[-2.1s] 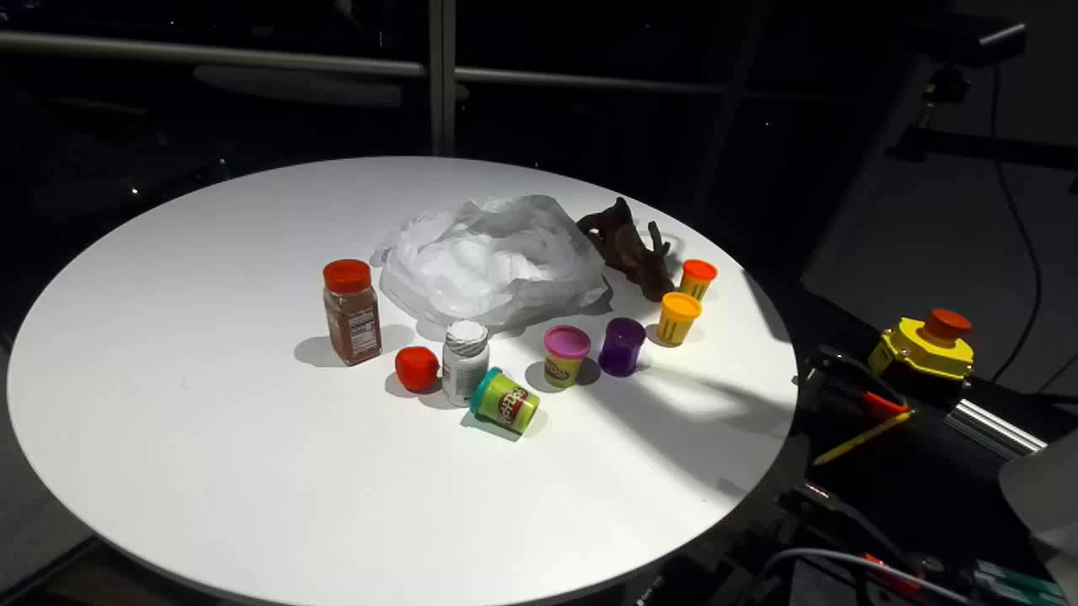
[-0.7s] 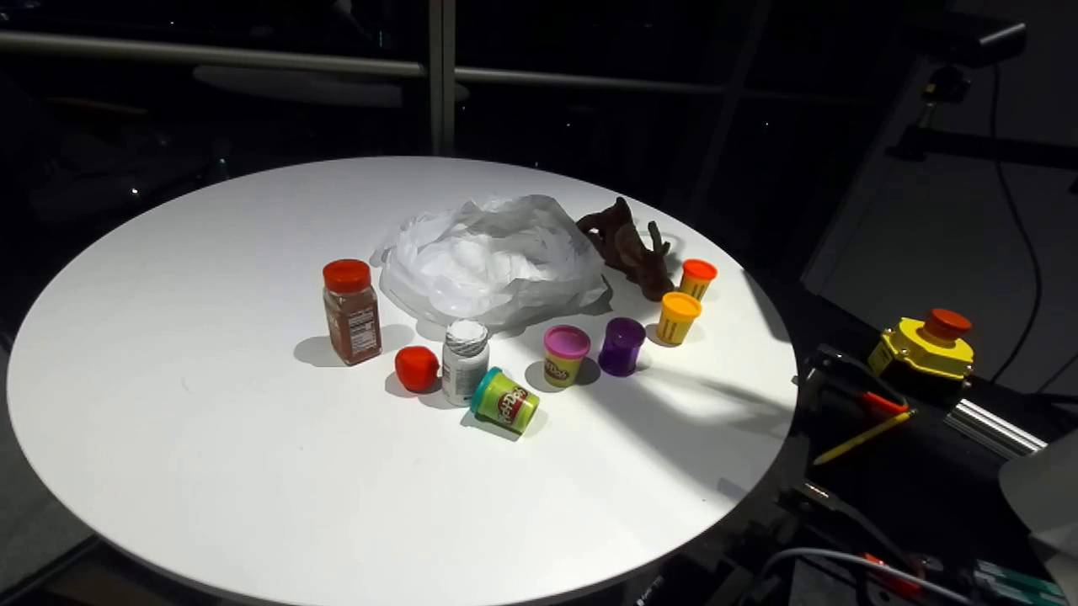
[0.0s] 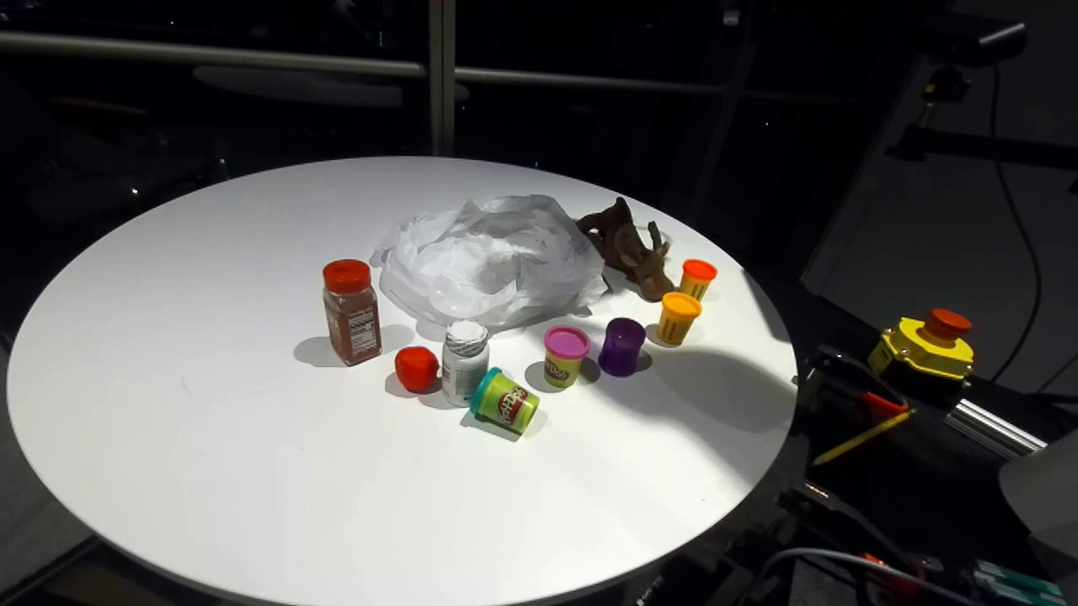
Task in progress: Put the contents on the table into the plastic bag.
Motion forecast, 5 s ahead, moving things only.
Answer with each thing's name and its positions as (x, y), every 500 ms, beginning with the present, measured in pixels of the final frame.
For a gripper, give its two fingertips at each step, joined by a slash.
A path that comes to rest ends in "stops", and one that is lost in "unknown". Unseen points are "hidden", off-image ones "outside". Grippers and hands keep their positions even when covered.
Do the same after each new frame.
small yellow tub with red lid: (696, 279) (696, 279) (696, 279) (696, 281) (688, 281) (699, 284) (710, 287) (714, 284) (692, 247) (618, 208) (539, 234)
robot gripper: outside (691, 151)/(707, 126) (699, 201)/(715, 170) (696, 260)/(710, 227) (679, 276)/(697, 244) (682, 280)/(701, 249) (689, 285)/(709, 254) (700, 286)/(717, 261) (679, 248)/(692, 231) (605, 211)/(621, 193) (526, 238)/(546, 221)

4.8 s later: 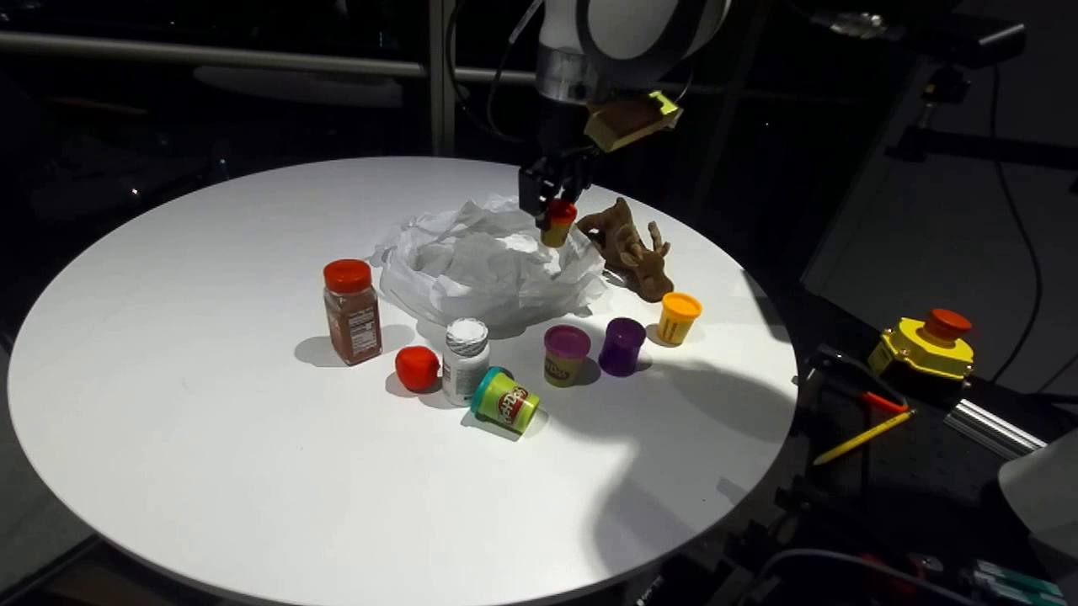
small yellow tub with red lid: (558, 224) (512, 249) stops
small yellow tub with orange lid: (677, 318) (677, 318) (677, 318) (677, 318) (677, 318) (677, 318) (677, 318) (677, 318) (674, 314) (649, 282) (583, 245)
robot gripper: (544, 227)/(563, 210) (498, 254)/(520, 236) (476, 222)/(516, 201) (515, 176)/(563, 157) (637, 190)/(669, 165) (670, 260)/(697, 225) (686, 306)/(710, 267) (680, 319)/(699, 286) (680, 322)/(690, 296) (654, 292)/(665, 269) (584, 256)/(600, 234)

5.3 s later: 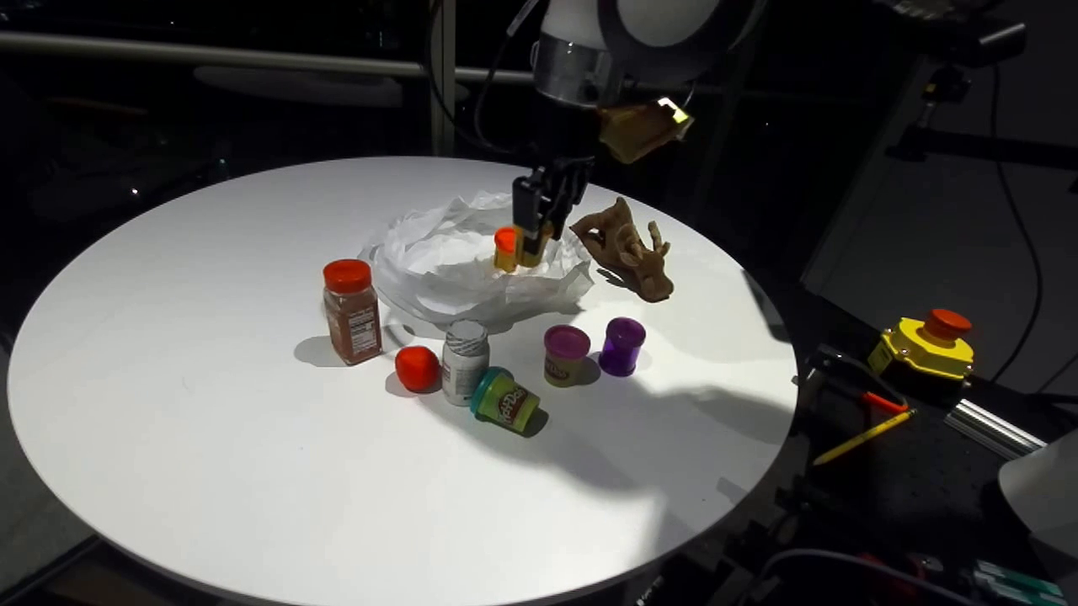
small yellow tub with orange lid: (532, 242) (466, 268) stops
robot gripper: (531, 253)/(549, 232) (461, 282)/(483, 264) (425, 244)/(465, 222) (440, 209)/(491, 180) (519, 201)/(567, 164) (539, 209)/(586, 168) (536, 212)/(584, 172) (526, 254)/(577, 211) (532, 305)/(581, 258) (540, 336)/(586, 290) (548, 351)/(587, 311)

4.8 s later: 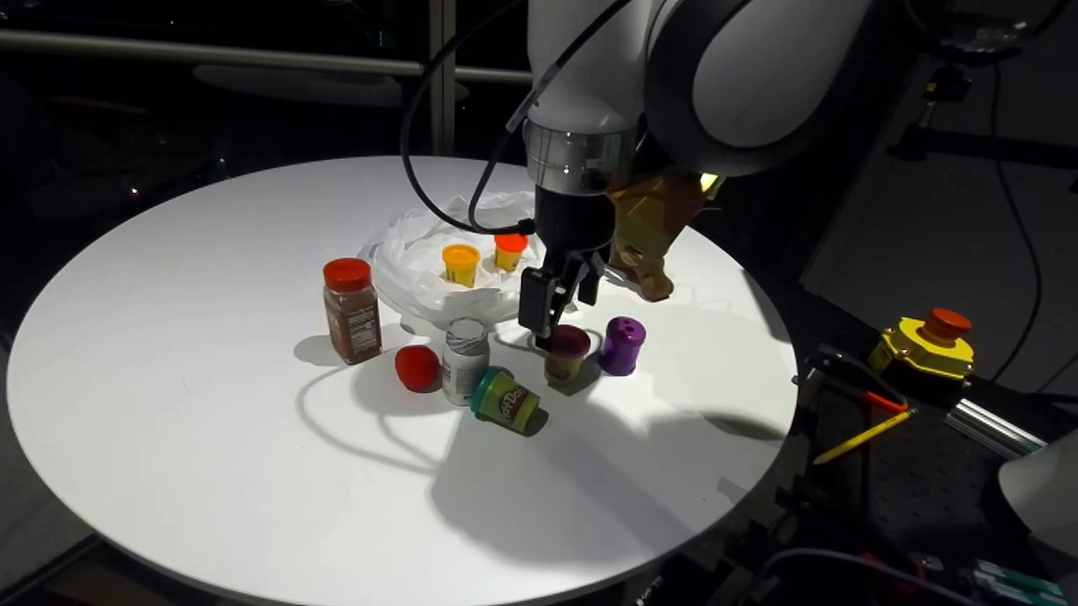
Play-Doh tub with pink lid: (564, 357) (569, 353) (571, 327) (549, 240) (504, 184) (482, 211) (468, 230) stops
robot gripper: (544, 348)/(588, 303) (554, 356)/(585, 322) (557, 337)/(581, 311) (534, 246)/(562, 226) (488, 184)/(522, 171) (465, 211)/(501, 201) (447, 218)/(491, 209) (440, 196)/(501, 185) (479, 202)/(542, 176) (545, 289)/(600, 247) (580, 311)/(628, 269)

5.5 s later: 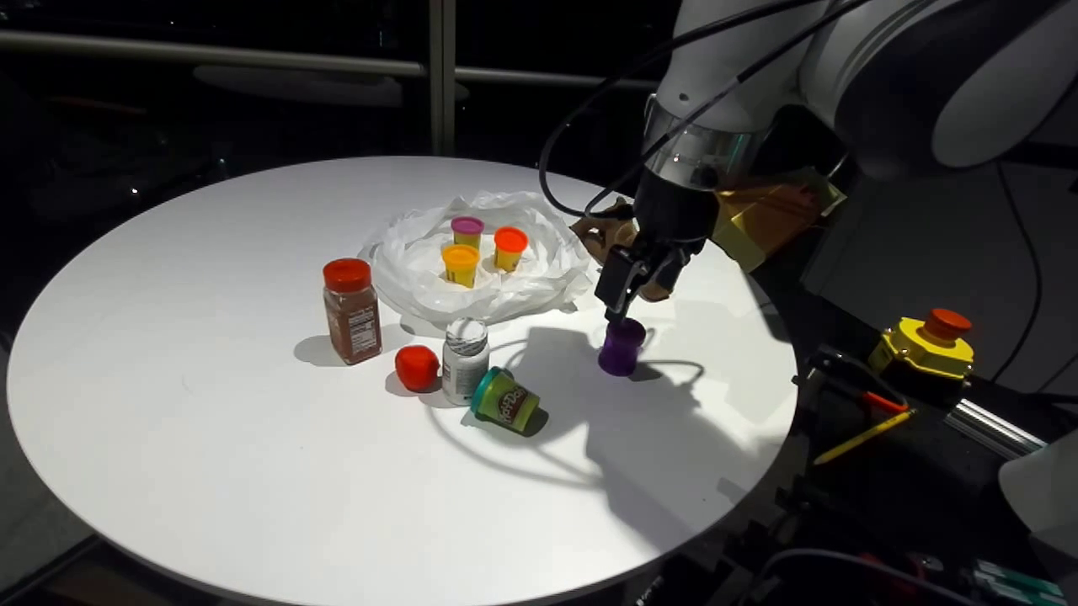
purple plastic container: (622, 347) (622, 347) (626, 345) (613, 266) (572, 177) (536, 194) (520, 220) (514, 231) (514, 231) hidden hidden
robot gripper: (613, 332)/(655, 290) (610, 347)/(650, 316) (613, 347)/(641, 326) (597, 263)/(629, 250) (555, 169)/(589, 163) (520, 185)/(555, 183) (504, 210)/(540, 209) (494, 201)/(542, 199) (487, 200)/(547, 190) (480, 246)/(541, 220) (473, 291)/(535, 249)

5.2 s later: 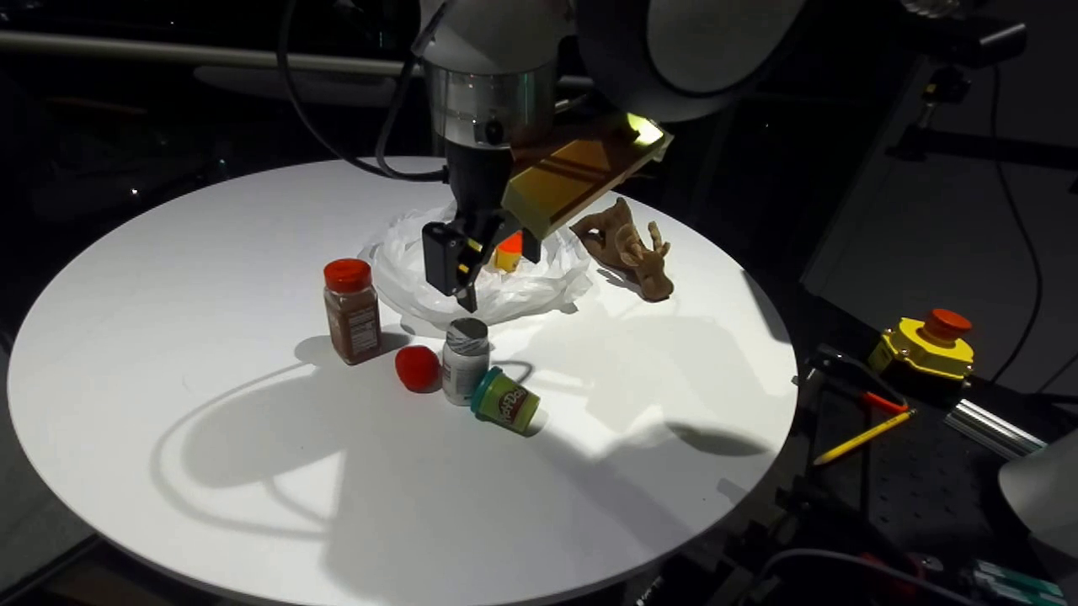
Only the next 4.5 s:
white pill bottle: (465, 362) (465, 362) (465, 362) (466, 358) (462, 310) (439, 202) (435, 195) (428, 217) (424, 231) (424, 231)
robot gripper: (470, 310)/(532, 261) (455, 334)/(518, 285) (440, 359)/(504, 310) (454, 356)/(490, 328) (448, 302)/(483, 284) (424, 191)/(462, 185) (420, 186)/(456, 182) (413, 207)/(445, 204) (398, 212)/(450, 207) (355, 188)/(426, 168)

